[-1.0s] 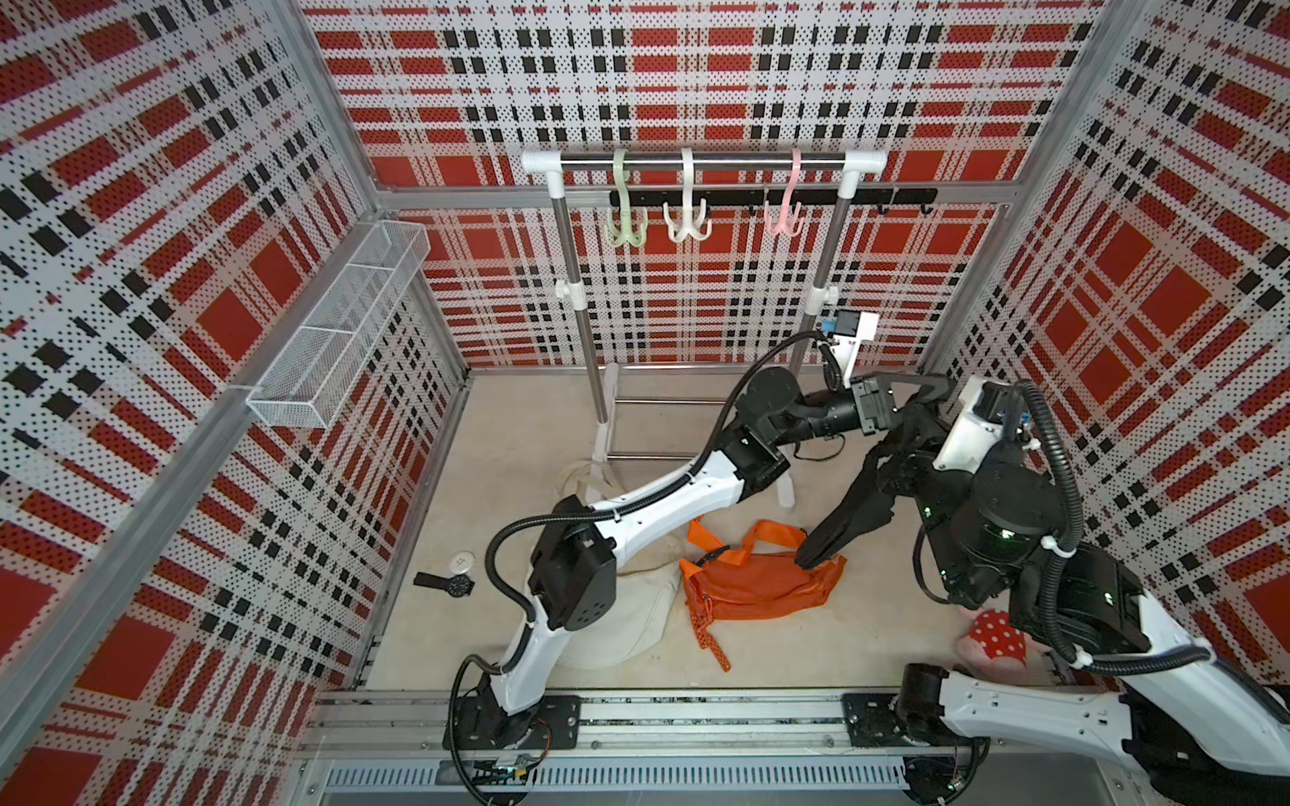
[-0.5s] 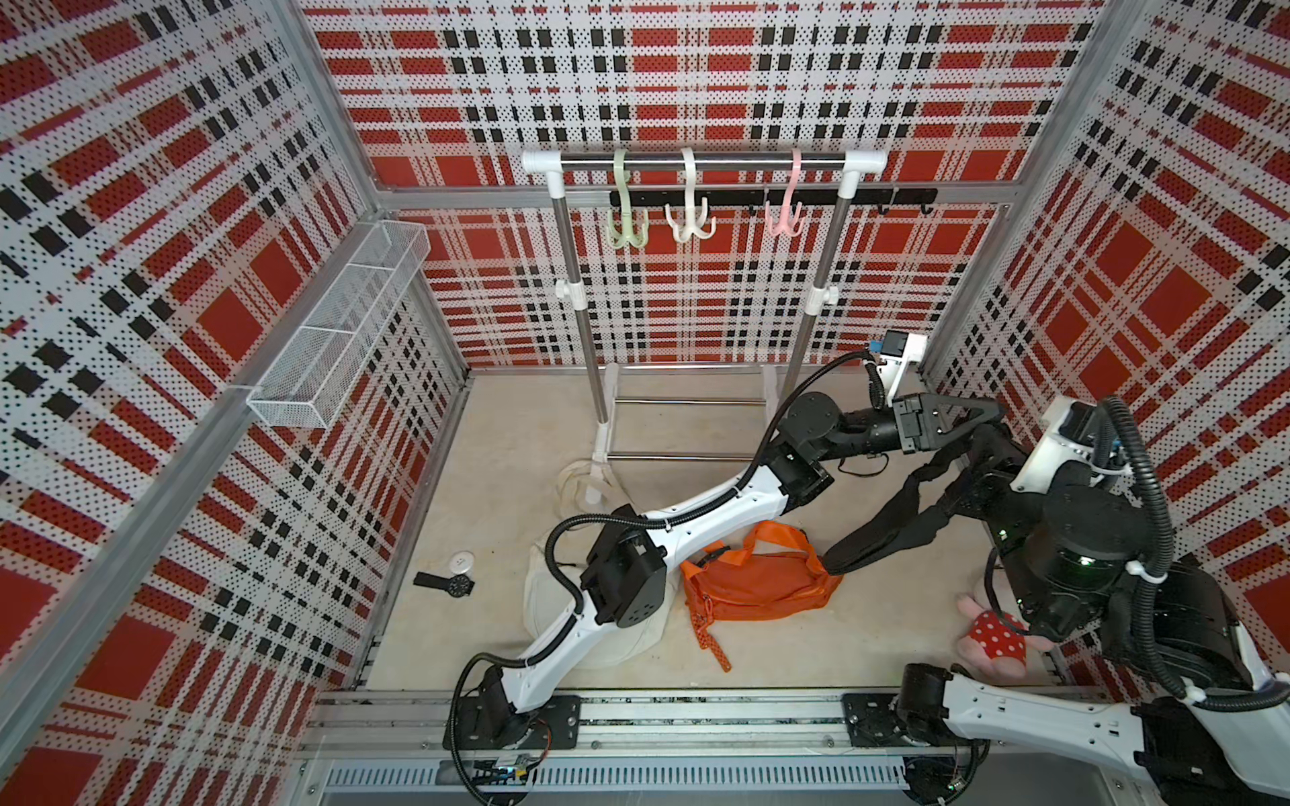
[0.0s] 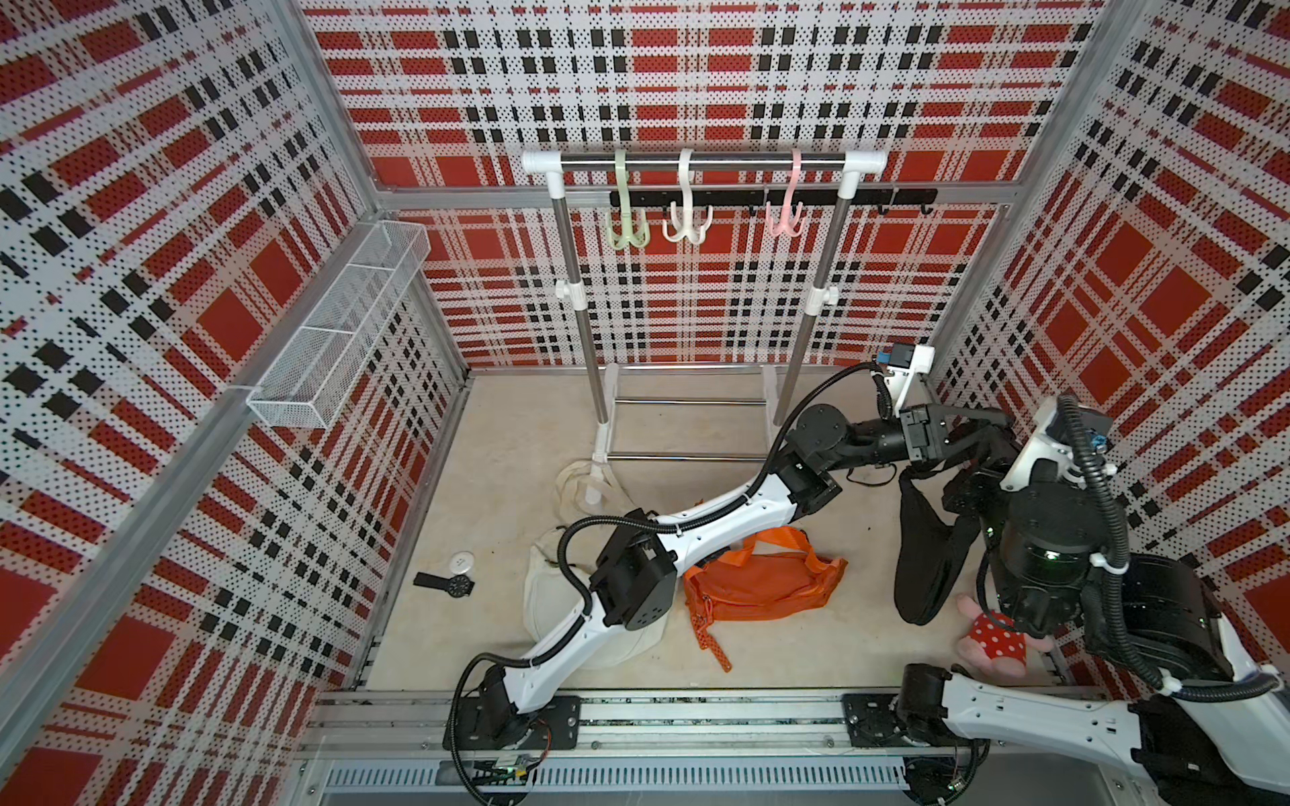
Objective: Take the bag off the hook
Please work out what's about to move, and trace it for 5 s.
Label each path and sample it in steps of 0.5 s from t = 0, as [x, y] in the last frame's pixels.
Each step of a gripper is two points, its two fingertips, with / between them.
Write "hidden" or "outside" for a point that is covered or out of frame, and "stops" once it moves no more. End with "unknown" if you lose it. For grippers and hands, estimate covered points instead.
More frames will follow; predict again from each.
black sling bag: [935, 536] [894, 531] [863, 534] [898, 540] [941, 564] [949, 575] [904, 555] [892, 550] stops
robot's left gripper: [1003, 419]/[1003, 419] [946, 429]/[947, 429] [901, 437]/[907, 433] [868, 415]/[877, 412] [855, 404]/[863, 403] [844, 405]/[852, 404] [812, 377]/[819, 376] [808, 378]/[815, 377] [701, 356]/[714, 354] [473, 440]/[514, 421] [467, 507]/[510, 487]
robot's right gripper: [980, 430]/[984, 431] [917, 436]/[921, 437] [898, 447]/[902, 448] [975, 451]/[978, 453] [1051, 445]/[1055, 447] [955, 454]/[958, 456] [899, 431]/[902, 432] [863, 421]/[899, 436] [872, 398]/[919, 416] [870, 461]/[919, 468] [859, 471]/[908, 474]

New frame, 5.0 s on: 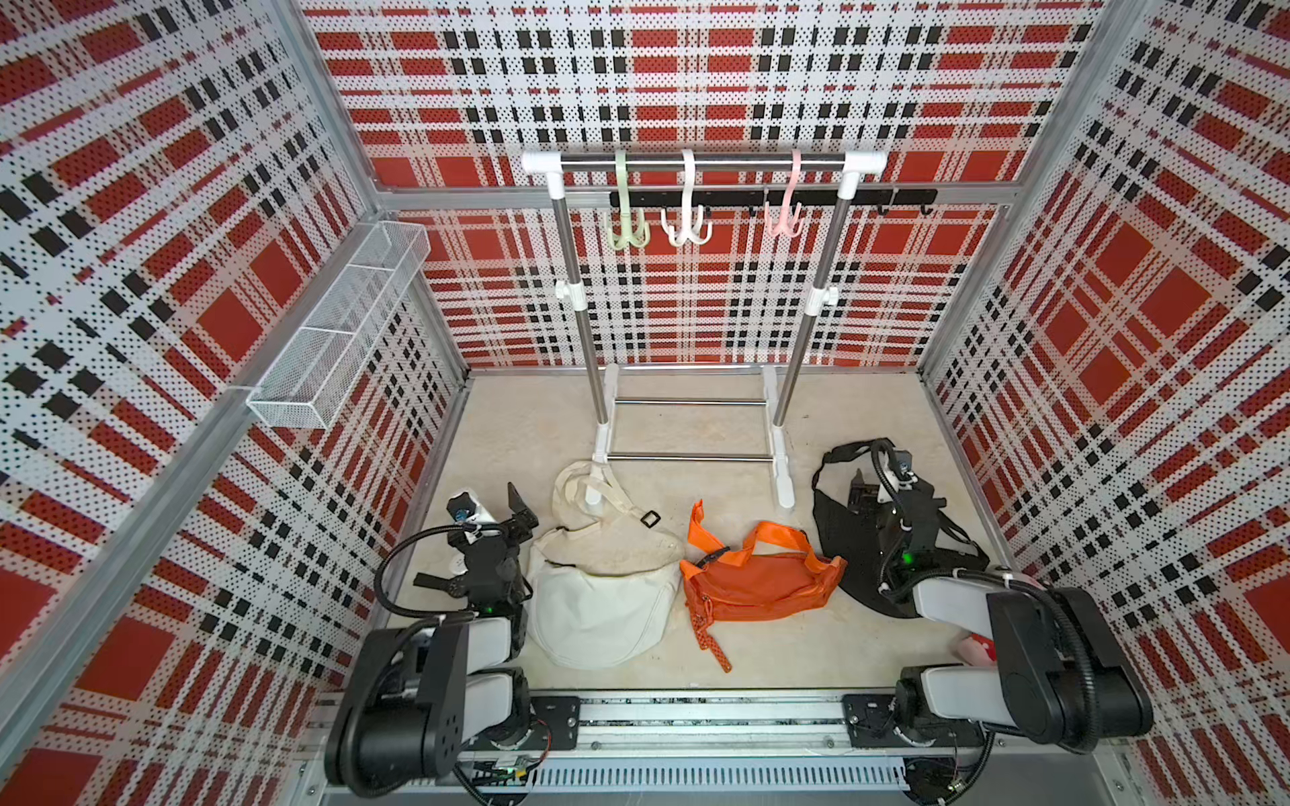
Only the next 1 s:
robot's left gripper: [467, 507]/[510, 487] [482, 491]/[531, 477] [487, 477]/[537, 463]

